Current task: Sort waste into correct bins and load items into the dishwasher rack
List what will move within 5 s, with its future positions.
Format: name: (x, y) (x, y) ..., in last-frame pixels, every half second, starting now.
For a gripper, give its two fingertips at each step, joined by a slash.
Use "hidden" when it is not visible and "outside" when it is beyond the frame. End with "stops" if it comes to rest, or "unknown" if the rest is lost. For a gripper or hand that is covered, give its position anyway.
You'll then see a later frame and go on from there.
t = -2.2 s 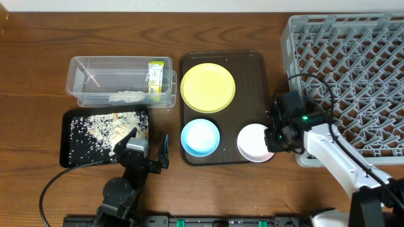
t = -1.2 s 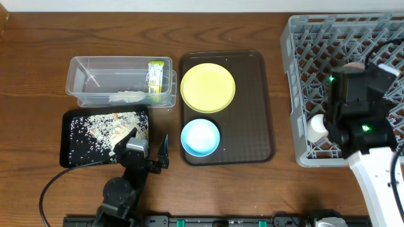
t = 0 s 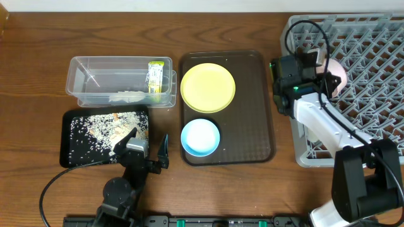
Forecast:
pink bowl: (330, 78) (320, 91) (314, 99) (314, 99) (314, 99) (314, 99) (314, 99) hidden (314, 99) (314, 99) hidden
light blue bowl: (200, 137) (200, 137) (201, 139) (207, 139) (250, 113) (315, 98) (362, 85) (345, 80) (360, 84) (351, 83) (344, 87)
right gripper: (335, 79)/(340, 81) (270, 105)/(271, 83) (224, 126)/(224, 100) (218, 133)/(222, 128) (260, 112)/(265, 108) (324, 99)/(329, 99) (370, 88)/(375, 90) (353, 82)/(358, 84) (368, 85)/(373, 87) (357, 84)/(362, 86) (349, 90)/(354, 92)

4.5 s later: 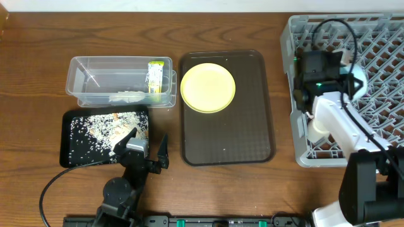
light blue bowl: (351, 83) (344, 86) (337, 92) (333, 100) (333, 100) (333, 100) (333, 100) (333, 100) (333, 100) (333, 100) hidden
yellow plate: (208, 88) (208, 88) (208, 88) (208, 88) (208, 88) (209, 89) (237, 84) (348, 68) (392, 81) (375, 82) (348, 84)
right gripper: (357, 84)/(362, 86) (349, 90)/(354, 92) (339, 93)/(346, 97) (308, 92)/(320, 96) (255, 101)/(262, 96) (229, 103)/(233, 99) (259, 96)/(262, 92) (361, 90)/(366, 91) (392, 85)/(397, 86) (380, 76)/(387, 77) (343, 73)/(357, 69)

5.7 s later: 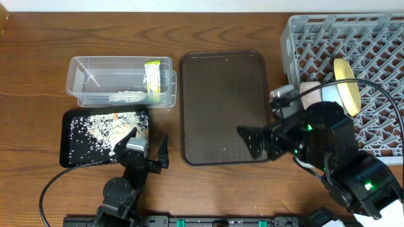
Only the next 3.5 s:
right gripper: (237, 128)/(271, 120) (275, 136)/(316, 121) (292, 141)/(334, 128) (285, 141)/(324, 131) (283, 137)/(319, 128) (280, 134)/(315, 125) stops

